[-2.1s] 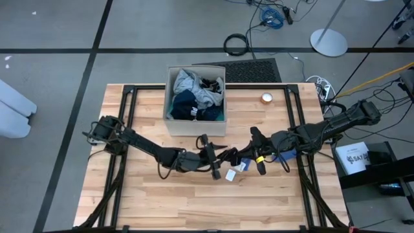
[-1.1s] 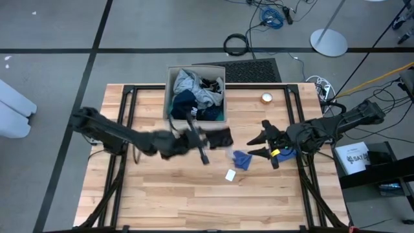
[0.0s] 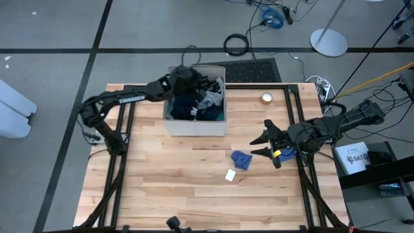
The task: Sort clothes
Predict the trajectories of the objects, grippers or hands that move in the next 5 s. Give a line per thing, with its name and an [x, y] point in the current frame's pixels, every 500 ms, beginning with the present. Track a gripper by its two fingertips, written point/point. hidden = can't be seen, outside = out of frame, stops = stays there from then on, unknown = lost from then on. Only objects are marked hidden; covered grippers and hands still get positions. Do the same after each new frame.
blue sock: [285, 153] [285, 153] [285, 153] [285, 153] [285, 153] [285, 153] [285, 153] hidden hidden hidden [246, 160]
robot's left gripper: [202, 79]/[202, 79] [199, 89]/[199, 90] [198, 81]/[202, 87] [191, 81]/[198, 90] [191, 105]/[196, 116] [194, 132]/[197, 144] [201, 143]/[204, 155] [202, 143]/[205, 155] [202, 144]/[205, 156] [203, 145]/[205, 157] [204, 149]/[206, 161]
robot's right gripper: [251, 152]/[250, 145] [251, 151]/[250, 144] [251, 151]/[250, 144] [256, 152]/[257, 145] [263, 151]/[265, 146] [267, 151]/[271, 146] [271, 153]/[275, 149] [277, 156]/[281, 151] [281, 160]/[283, 157] [279, 161]/[279, 161] [250, 164]/[250, 164]

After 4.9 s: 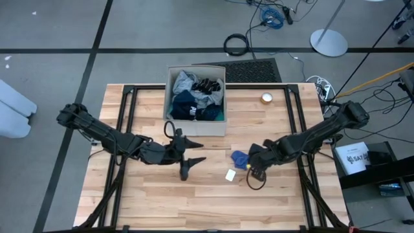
blue sock: [249, 160] [235, 161] [229, 163] [227, 163] [223, 161] [218, 157] [211, 145] [198, 94] [191, 77] [190, 81] [190, 82]
robot's left gripper: [203, 146]/[206, 158] [214, 168]/[210, 182] [221, 165]/[220, 179] [222, 161]/[221, 174] [222, 163]/[221, 176] [222, 169]/[222, 170] [213, 149]/[213, 149] [203, 88]/[203, 89] [191, 74]/[191, 74] [189, 85]/[192, 87] [187, 71]/[193, 74]
robot's right gripper: [256, 164]/[256, 164] [235, 169]/[235, 169] [229, 172]/[229, 172] [227, 173]/[227, 173] [224, 174]/[224, 174] [223, 175]/[223, 173] [242, 162]/[241, 154] [247, 157]/[247, 149] stops

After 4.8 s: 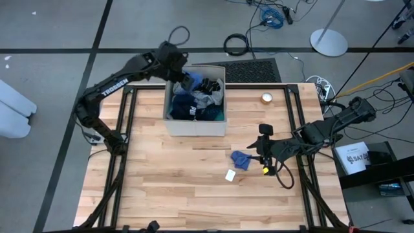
blue sock with white tag: [241, 161] [241, 161] [241, 161] [241, 161] [241, 161] [239, 162] [234, 167] [233, 169] [233, 171] stops
robot's left gripper: [188, 78]/[193, 82] [195, 83]/[199, 88] [200, 131]/[201, 140] [201, 159]/[202, 169] [203, 162]/[204, 173] [207, 164]/[207, 175] [218, 168]/[218, 178] [223, 166]/[224, 176] [226, 171]/[224, 180] [233, 172]/[229, 178] [233, 169]/[229, 174]
robot's right gripper: [248, 157]/[247, 149] [248, 157]/[248, 149] [248, 164]/[248, 157] [243, 168]/[242, 161] [243, 164]/[244, 158] [247, 163]/[248, 162] [239, 167]/[239, 167] [235, 170]/[235, 170] [235, 170]/[235, 170] [235, 173]/[235, 172] [236, 175]/[236, 175]

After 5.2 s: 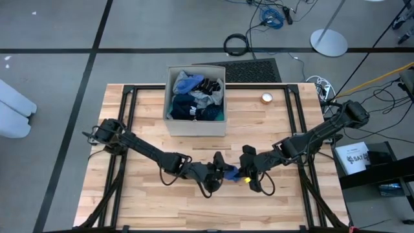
blue sock with white tag: [232, 173] [232, 175] [234, 173] [211, 114] [202, 88] stops
robot's left gripper: [233, 169]/[230, 175] [232, 173]/[232, 173] [231, 172]/[231, 172] [212, 117]/[212, 118] [193, 74]/[194, 75] [197, 97]/[198, 97] [195, 94]/[199, 97] [189, 83]/[195, 88] [178, 88]/[183, 94] [171, 105]/[174, 113] [169, 116]/[170, 124]
robot's right gripper: [235, 175]/[235, 175] [234, 176]/[234, 175] [241, 170]/[240, 163] [245, 164]/[245, 157] [245, 164]/[245, 157] [245, 164]/[245, 158] [247, 166]/[246, 159] [247, 166]/[246, 159] [243, 166]/[243, 159] [242, 156]/[241, 150] [250, 151]/[249, 144]

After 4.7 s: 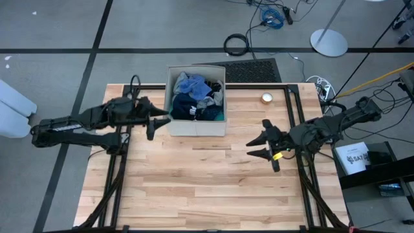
robot's left gripper: [169, 113]/[171, 120] [167, 117]/[168, 125] [164, 120]/[165, 127] [162, 122]/[163, 129] [163, 124]/[163, 131] [162, 123]/[161, 131] [162, 127]/[161, 134] [162, 126]/[161, 134] [166, 133]/[166, 140] [165, 126]/[167, 134] [165, 126]/[167, 134]
robot's right gripper: [246, 153]/[245, 146] [252, 151]/[251, 144] [257, 147]/[257, 141] [262, 146]/[261, 141] [269, 152]/[267, 146] [265, 153]/[263, 148] [260, 144]/[259, 138] [256, 146]/[256, 140] stops

